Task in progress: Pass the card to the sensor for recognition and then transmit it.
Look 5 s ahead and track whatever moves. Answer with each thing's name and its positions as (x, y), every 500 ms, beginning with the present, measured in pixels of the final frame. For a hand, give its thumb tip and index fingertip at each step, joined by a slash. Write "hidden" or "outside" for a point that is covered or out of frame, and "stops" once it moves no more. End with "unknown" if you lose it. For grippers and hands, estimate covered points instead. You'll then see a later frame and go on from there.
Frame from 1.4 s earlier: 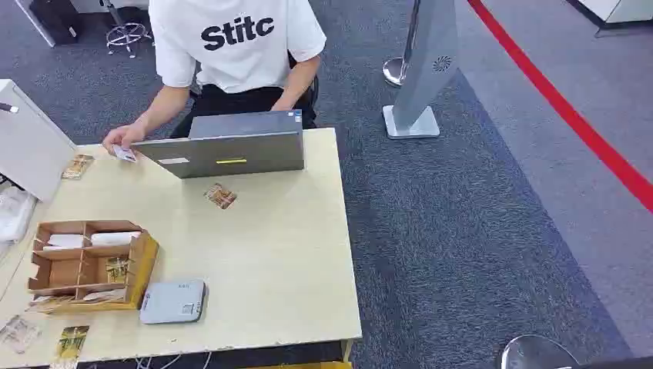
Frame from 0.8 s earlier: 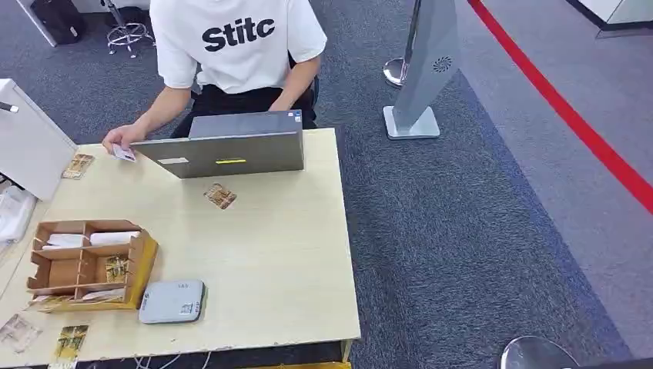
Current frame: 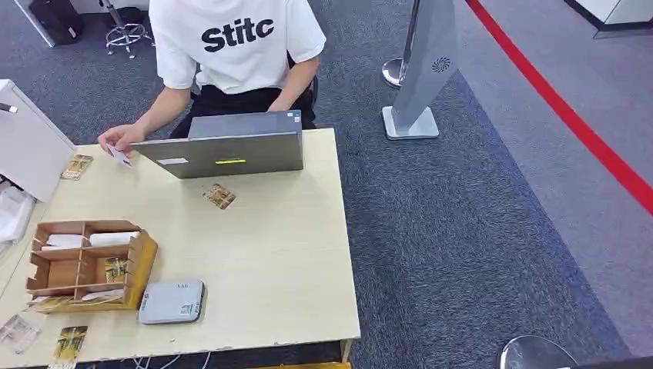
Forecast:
white card: (118, 155) (118, 140) (117, 125) (115, 113) (113, 104) (107, 95) (102, 91) (129, 169) (158, 250) (163, 269) (166, 279)
robot hand: outside outside outside (117, 126)/(81, 51) (112, 110)/(100, 69) (104, 100)/(99, 78) (98, 96)/(91, 79) (134, 167)/(124, 159) (162, 248)/(153, 242) (164, 270)/(157, 262) (168, 281)/(161, 272)
human hand on the left: (118, 149)/(104, 148) (122, 132)/(107, 133) (125, 116)/(110, 117) (127, 104)/(112, 106) (125, 99)/(110, 99) (128, 62)/(113, 66) outside outside (105, 135)/(97, 141) (106, 147)/(98, 152) (131, 143)/(123, 146)

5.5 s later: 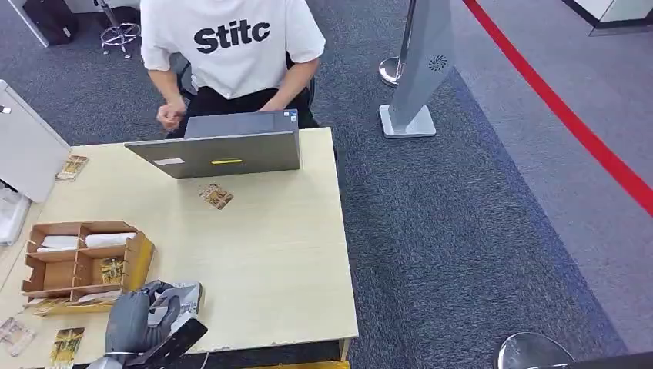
white card: (171, 296) (171, 298) (171, 298) (150, 250) (129, 189) (121, 134) (114, 118) (84, 111) (94, 136) (116, 157) (119, 162)
black phone: hidden hidden (329, 100) (319, 129) (313, 146) stops
robot hand: (174, 299)/(167, 287) (174, 301)/(168, 289) (174, 301)/(168, 289) (152, 252)/(145, 242) (131, 191)/(122, 180) (123, 148)/(111, 123) (133, 157)/(102, 107) (140, 182)/(83, 120) (134, 255)/(104, 189) (108, 313)/(100, 242) (92, 321)/(87, 251)
human hand on the left: (171, 120)/(163, 122) (234, 112)/(223, 117) (234, 112)/(222, 117) (217, 90)/(209, 97) (168, 101)/(157, 110) (113, 132)/(97, 143) (107, 117)/(97, 131) (71, 108)/(65, 119) (86, 124)/(78, 129) (88, 154)/(73, 156) (77, 172)/(62, 178)
human hand on the right: (257, 114)/(258, 124) (262, 114)/(264, 124) (328, 99)/(344, 100) (291, 79)/(299, 88) (253, 79)/(255, 92) (227, 99)/(230, 108) (226, 103)/(230, 110) stops

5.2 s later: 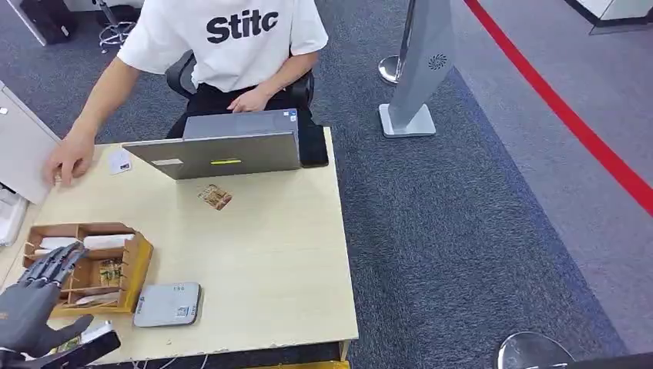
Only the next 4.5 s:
thin printed card: (101, 298) (101, 298) (101, 298) (101, 298) (101, 298) (98, 300) (92, 303) (66, 274) (30, 196) (27, 150)
robot hand: (91, 317)/(85, 248) (109, 320)/(103, 255) (109, 323)/(101, 259) (101, 329)/(99, 263) (97, 333)/(97, 266) (92, 327)/(91, 274) (86, 316)/(84, 287) (66, 278)/(64, 264) (33, 202)/(30, 190) (19, 160)/(14, 149)
human hand on the left: (78, 174)/(65, 184) (75, 176)/(67, 183) (75, 176)/(67, 183) (75, 176)/(67, 183) (75, 176)/(67, 183) (75, 177)/(64, 185) (77, 178)/(59, 186) (91, 193)/(69, 205) (67, 185)/(57, 206) (1, 138)/(8, 169)

